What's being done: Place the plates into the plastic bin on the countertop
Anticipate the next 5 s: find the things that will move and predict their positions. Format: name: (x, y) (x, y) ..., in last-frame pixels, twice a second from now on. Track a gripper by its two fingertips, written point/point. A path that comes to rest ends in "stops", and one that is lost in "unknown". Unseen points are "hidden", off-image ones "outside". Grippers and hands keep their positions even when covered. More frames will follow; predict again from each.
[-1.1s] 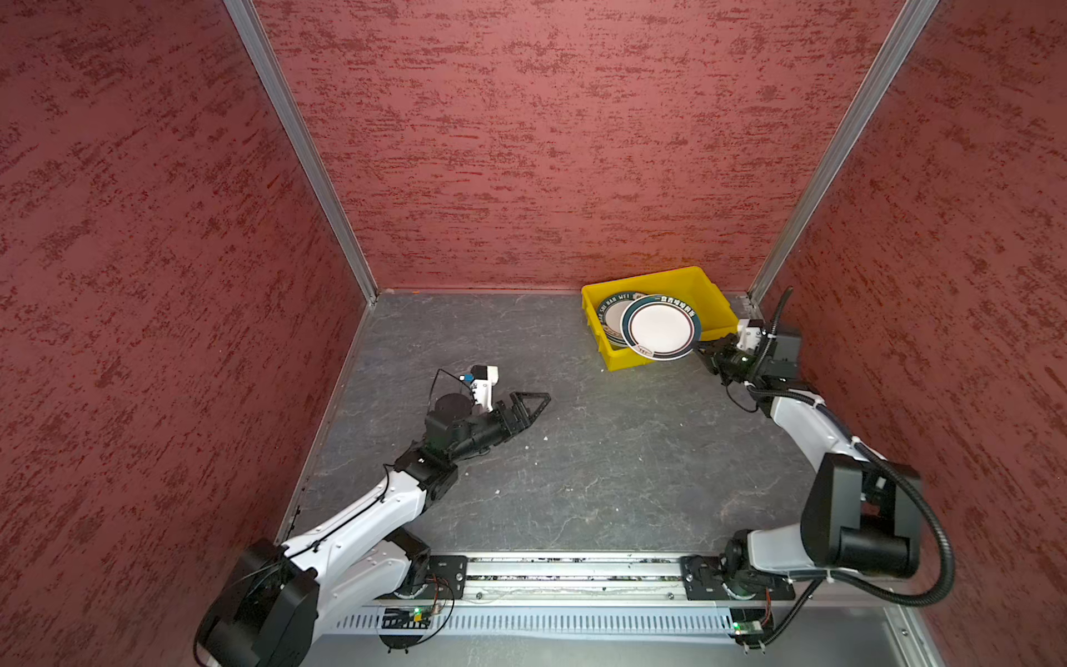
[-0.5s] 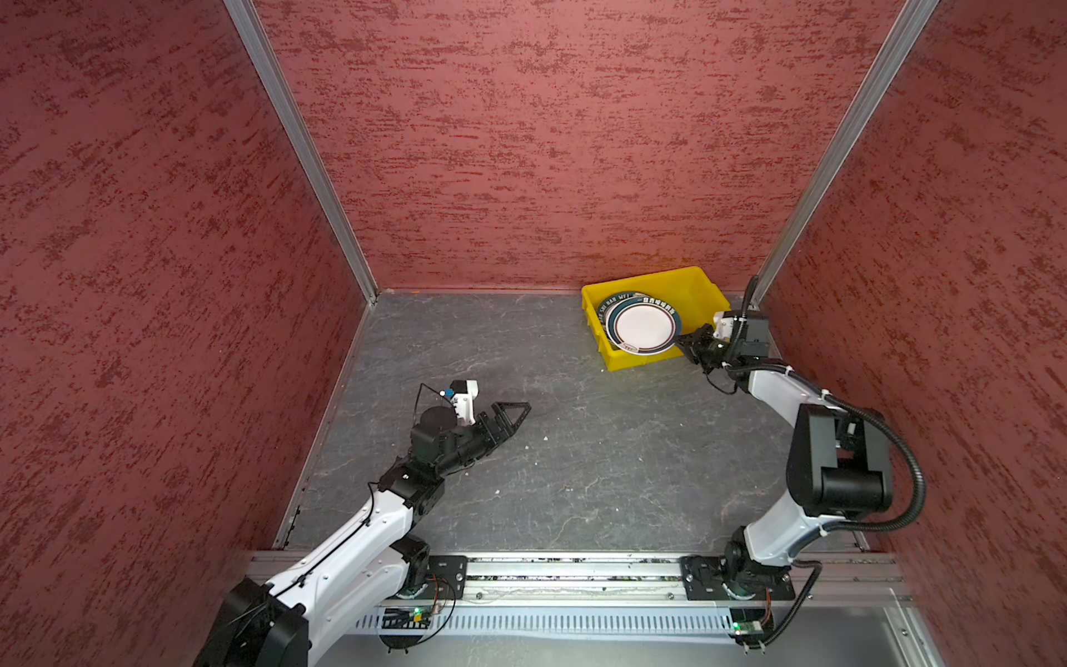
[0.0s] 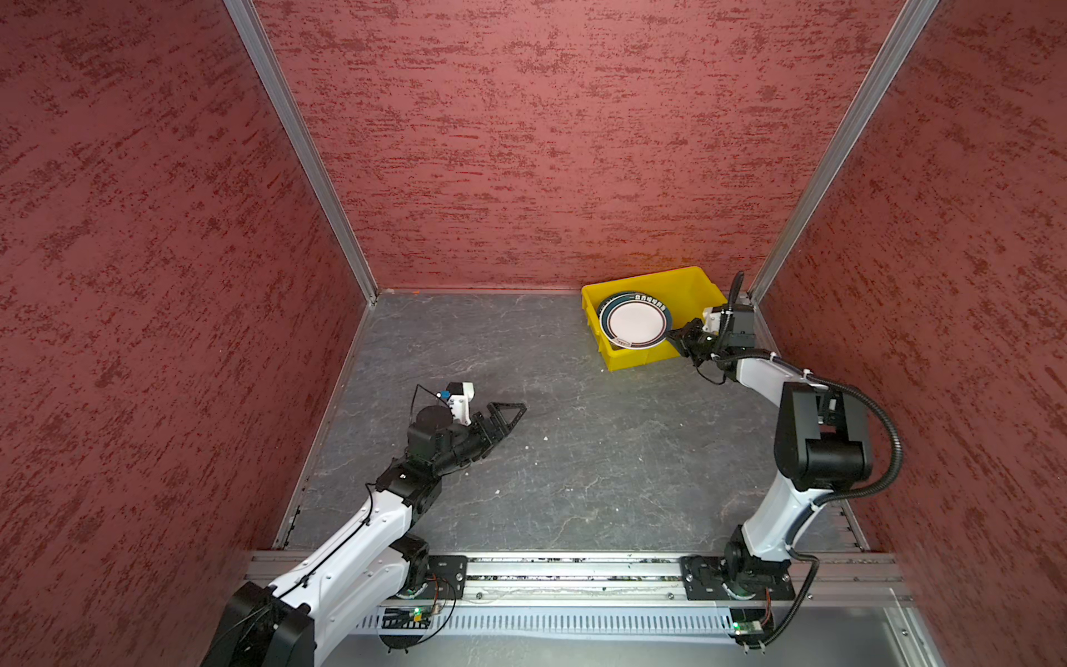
robot's left gripper: (507, 426)/(525, 408) (502, 427)/(519, 409) (500, 426)/(516, 407) (499, 426)/(515, 407) (498, 427)/(513, 408) (473, 405)/(492, 386) (411, 388)/(444, 373) (393, 400)/(432, 388) (409, 383)/(447, 378) (418, 368)/(457, 366) (418, 370)/(457, 368)
robot's right gripper: (668, 333)/(668, 333) (663, 326)/(664, 327) (660, 321)/(661, 321) (655, 309)/(665, 325) (662, 302)/(679, 328) (684, 324)/(708, 346) (730, 361)/(766, 383) (735, 380)/(774, 402) (723, 370)/(762, 386) (705, 370)/(744, 380) (702, 370)/(742, 379)

